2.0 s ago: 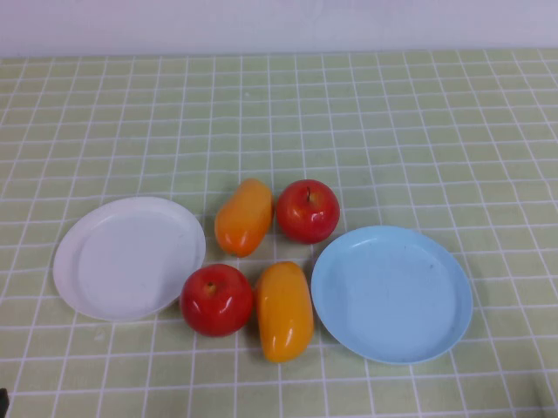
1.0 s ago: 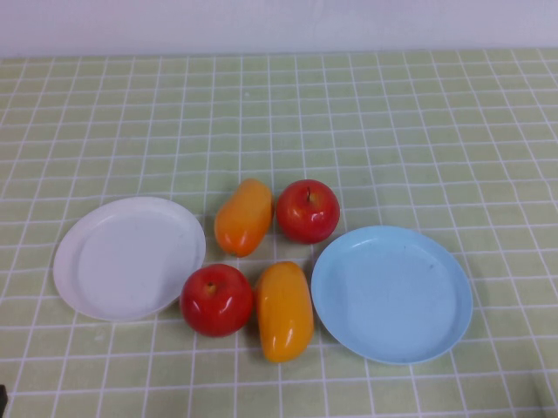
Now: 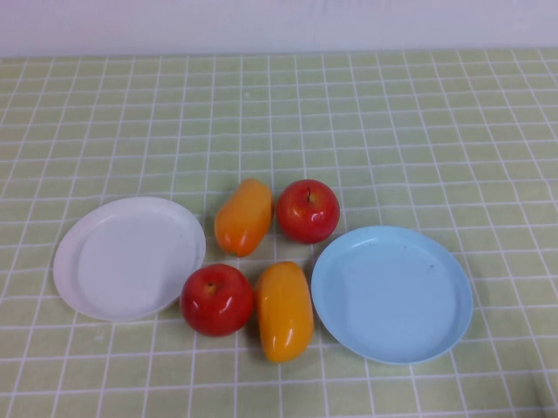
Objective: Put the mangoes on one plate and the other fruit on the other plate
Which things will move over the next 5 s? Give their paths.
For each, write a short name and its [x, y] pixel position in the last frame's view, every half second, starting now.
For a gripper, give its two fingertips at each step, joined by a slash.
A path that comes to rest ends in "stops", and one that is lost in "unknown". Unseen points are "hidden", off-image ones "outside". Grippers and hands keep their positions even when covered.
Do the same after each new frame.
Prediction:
red apple: [217, 300] [217, 300] [217, 300] [217, 300] [217, 300] [194, 288] [155, 268] [115, 249] [113, 241] stops
robot's left gripper: outside [76, 293]/[76, 293] [170, 282]/[170, 282] [175, 246]/[220, 282] [197, 261]/[239, 295] [203, 261]/[243, 295] [201, 246]/[236, 276] [101, 216]/[142, 233] [83, 188]/[133, 211] [277, 139]/[322, 165] [287, 164]/[327, 192]

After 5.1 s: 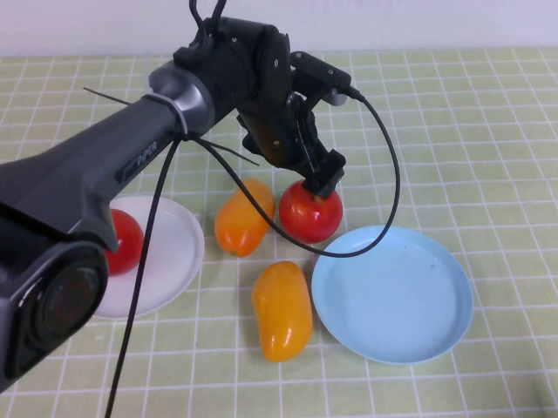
red apple: [112, 242] [112, 242] [112, 242] [112, 242] [112, 242] [81, 230] [90, 222] [120, 213] [144, 208] [145, 222] [149, 226]
red apple: [310, 211] [308, 208] [300, 169] [248, 189] [166, 248] [125, 275] [97, 278] stops
robot's left gripper: [288, 165]/[328, 192] [299, 184]/[340, 208] [301, 180]/[332, 200] [193, 125]/[232, 145] [154, 222]/[193, 239] [133, 210]/[183, 235] [77, 191]/[80, 193] [18, 265]/[19, 266] outside outside outside

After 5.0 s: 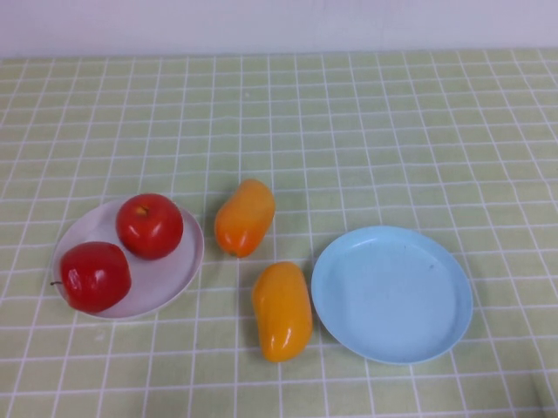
yellow-orange mango: [282, 310] [282, 310] [282, 310] [282, 310] [282, 310] [282, 310] [278, 311] [270, 309] [279, 293] [310, 265] [384, 271]
robot's right gripper: outside outside outside outside outside [352, 246]/[365, 240] [266, 297]/[313, 288] [255, 310]/[300, 298] [254, 306]/[295, 292] [293, 267]/[335, 249] [368, 266]/[413, 254]

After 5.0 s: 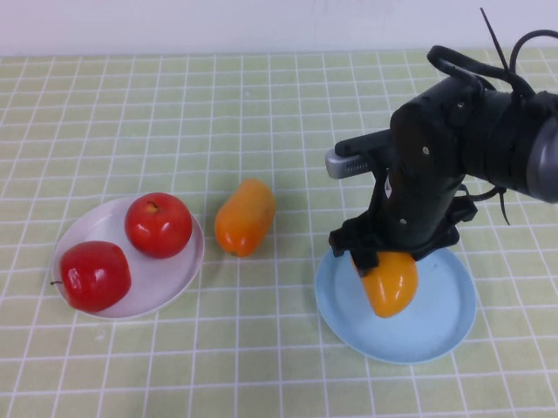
yellow-orange mango: [384, 271] [407, 271] [398, 270] [395, 272] [395, 273] [401, 271] [408, 269] [427, 268] [425, 268] stops
red-tipped orange mango: [245, 218] [245, 218] [245, 218] [260, 220] [266, 168] [320, 214] [371, 283] [388, 290] [385, 284] [376, 288] [368, 292]
robot's right gripper: [368, 266]/[413, 254] [337, 228]/[398, 218] [238, 191]/[291, 193] [232, 215]/[282, 216] [233, 158]/[277, 152] [348, 220]/[398, 205] [343, 282]/[390, 270] [357, 285]/[406, 272] [351, 278]/[405, 262] [352, 273]/[393, 256] [462, 328]/[462, 327]

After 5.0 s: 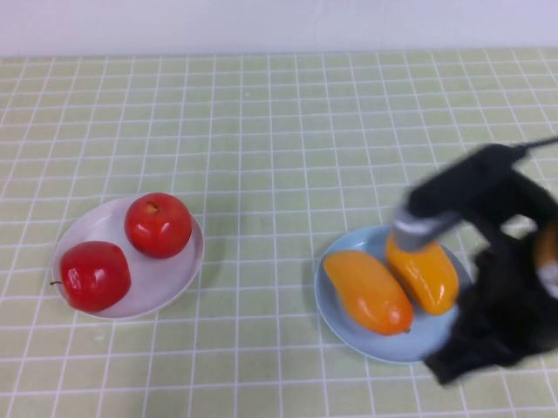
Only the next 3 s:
robot's right gripper: [462, 328]/[462, 327] [551, 343]/[551, 343] outside outside outside outside outside

